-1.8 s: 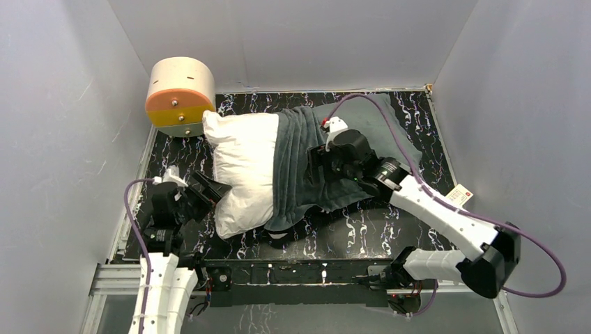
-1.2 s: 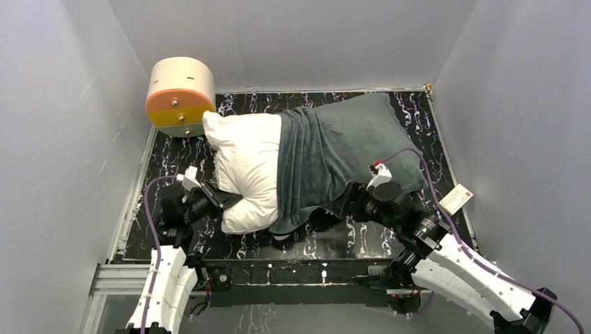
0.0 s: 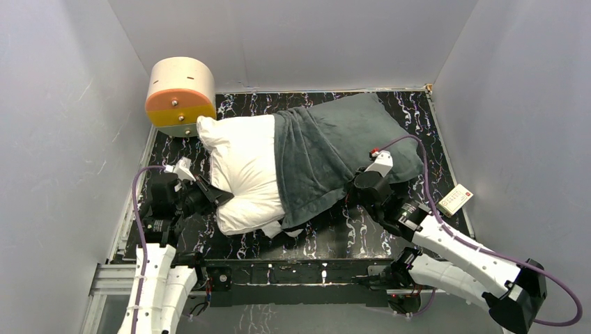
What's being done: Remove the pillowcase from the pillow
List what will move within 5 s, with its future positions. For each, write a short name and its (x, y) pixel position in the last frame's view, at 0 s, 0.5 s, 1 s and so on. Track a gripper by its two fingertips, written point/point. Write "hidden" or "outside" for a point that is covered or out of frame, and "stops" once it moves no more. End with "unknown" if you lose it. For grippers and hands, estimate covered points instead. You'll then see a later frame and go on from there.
white pillow: (304, 164) (302, 165) (302, 165) (302, 164) (297, 164) (291, 165) (289, 170) (293, 179) (293, 182) (293, 194) (294, 199)
dark grey pillowcase: (339, 154) (338, 156) (337, 156) (341, 152) (340, 150) (336, 152) (335, 158) (333, 167) (332, 170) (327, 181) (327, 187)
robot's left gripper: (229, 195)/(230, 194) (228, 195)/(229, 194) (228, 195)/(229, 194) (228, 195)/(229, 194) (225, 193)/(226, 192) (219, 196)/(221, 195) (195, 195)/(216, 182) (207, 148)/(229, 139) (234, 151)/(252, 149) (242, 162)/(243, 162) (243, 162)/(245, 162)
robot's right gripper: (348, 184)/(348, 184) (322, 191)/(338, 191) (304, 217)/(319, 215) (332, 191)/(332, 191) (357, 176)/(357, 176) (339, 160)/(357, 159) (321, 151)/(337, 149) (317, 196)/(327, 194) (315, 196)/(329, 193) (316, 135)/(343, 128) (295, 130)/(311, 122)

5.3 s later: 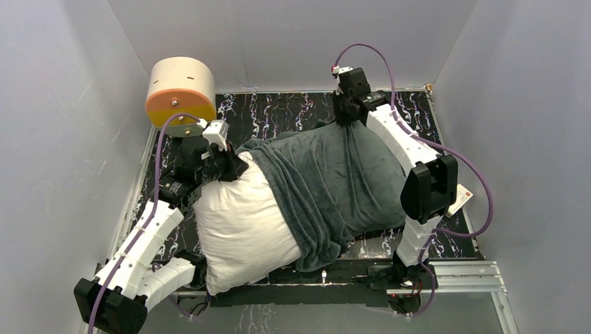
dark grey pillowcase: (328, 189) (329, 189) (329, 191) (335, 190) (334, 191) (338, 190) (340, 188) (340, 189) (346, 192) (351, 191) (349, 187)
robot's left gripper: (246, 165)/(247, 165) (246, 166)/(247, 166) (246, 166)/(247, 166) (245, 167)/(246, 167) (245, 167)/(246, 167) (243, 166)/(244, 166) (242, 169)/(243, 169) (242, 170)/(243, 170) (239, 168)/(240, 168) (240, 163)/(241, 163) (240, 134)/(246, 133)
robot's right gripper: (340, 119)/(340, 119) (311, 114)/(329, 109) (319, 134)/(319, 134) (328, 126)/(332, 125) (289, 144)/(307, 135) (321, 135)/(321, 135) (310, 130)/(326, 125) (290, 144)/(308, 136) (327, 135)/(327, 135) (332, 127)/(352, 123) (320, 197)/(334, 191)

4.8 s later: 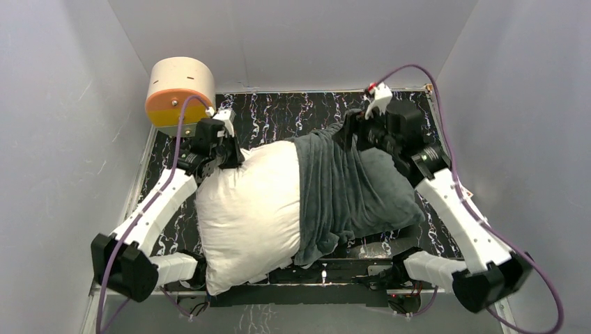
white pillow: (298, 200) (294, 190) (288, 177) (286, 174) (287, 174) (287, 173) (287, 170) stops
dark grey pillowcase: (352, 187) (346, 186) (339, 172) (337, 164) (336, 162) (336, 158) (334, 154) (333, 152) (335, 149) stops
robot's left gripper: (241, 157)/(242, 157) (228, 131)/(252, 128) (221, 163)/(246, 159) (242, 183)/(256, 180) (250, 180)/(252, 179) (248, 180)/(249, 179) (247, 179)/(249, 178) (247, 179)/(249, 178) (247, 177)/(248, 177) (245, 177)/(246, 176) (241, 178)/(243, 177)
robot's right gripper: (332, 136)/(351, 130) (319, 195)/(334, 191) (308, 170)/(326, 170) (323, 177)/(341, 176) (327, 212)/(341, 217) (349, 192)/(349, 192) (356, 182)/(373, 187) (353, 183)/(364, 189) (373, 178)/(373, 178) (381, 165)/(382, 165) (390, 167)/(391, 167)

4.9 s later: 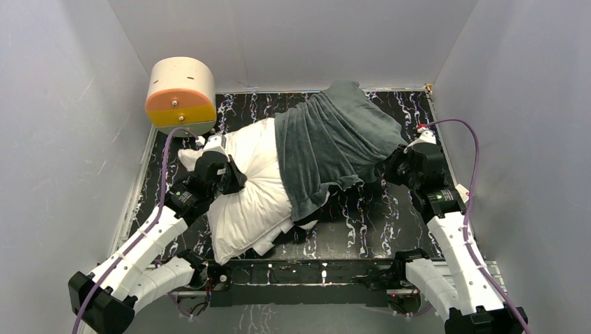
dark grey pillowcase: (335, 145) (337, 153) (338, 160) (339, 158) (342, 151) (340, 153) (341, 155) (345, 148) (343, 145) (346, 144) (347, 138)
robot's right gripper: (378, 164)/(379, 164) (410, 166)/(411, 167) (371, 173)/(390, 180) (351, 195)/(356, 198) (389, 175)/(389, 175) (361, 175)/(375, 178) (339, 197)/(351, 196) (328, 201)/(333, 200) (372, 175)/(372, 175) (345, 180)/(356, 180) (328, 201)/(343, 196)

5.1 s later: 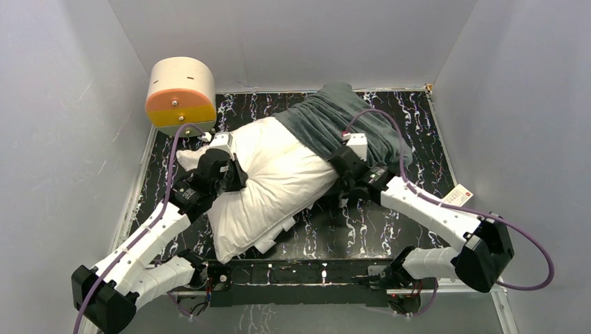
white pillow: (290, 167) (287, 167) (287, 168) (283, 174) (281, 175) (281, 175) (280, 188) (280, 192) (279, 194) stops
dark grey pillowcase: (346, 137) (341, 137) (339, 139) (343, 161) (348, 179) (348, 177) (345, 188) (344, 192) (343, 193) (343, 194) (342, 197)
robot's left gripper: (243, 176)/(244, 176) (244, 176)/(245, 175) (243, 177)/(245, 177) (230, 169)/(257, 170) (261, 120)/(288, 126) (273, 145)/(279, 146) (270, 157)/(271, 157) (269, 157)/(270, 157) (263, 161)/(264, 161) stops
robot's right gripper: (349, 180)/(349, 180) (352, 169)/(367, 171) (337, 120)/(363, 122) (323, 180)/(336, 179) (323, 192)/(337, 191) (337, 162)/(360, 162) (340, 118)/(367, 121) (342, 129)/(351, 128) (378, 121)/(378, 121) (321, 125)/(340, 123) (350, 131)/(350, 131)

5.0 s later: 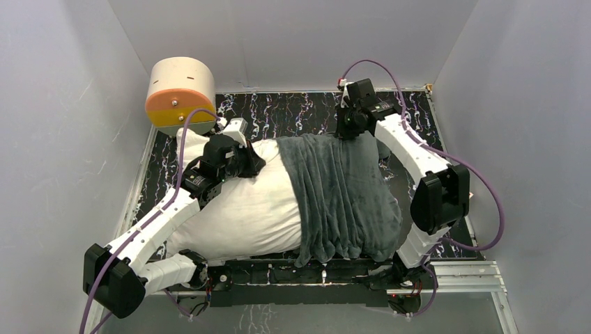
white pillow: (277, 197) (277, 197) (277, 197) (277, 198) (275, 198) (267, 192) (255, 186) stops
dark grey pillowcase: (342, 197) (342, 197) (343, 201) (350, 201) (349, 200) (341, 194) (331, 183) (330, 182) (330, 181) stops
robot's left gripper: (263, 162)/(264, 162) (264, 163)/(265, 163) (263, 163)/(264, 163) (263, 162)/(264, 162) (260, 163)/(261, 163) (258, 155)/(260, 155) (227, 132)/(254, 129) (229, 161)/(257, 160) (229, 168)/(258, 168) stops
robot's right gripper: (338, 136)/(338, 136) (356, 130)/(359, 131) (308, 140)/(325, 136) (353, 136)/(353, 136) (348, 125)/(367, 125) (354, 161)/(376, 163) (330, 177)/(344, 183) (330, 151)/(351, 155) (371, 168)/(394, 179) (360, 189)/(379, 199) (388, 187)/(388, 187)

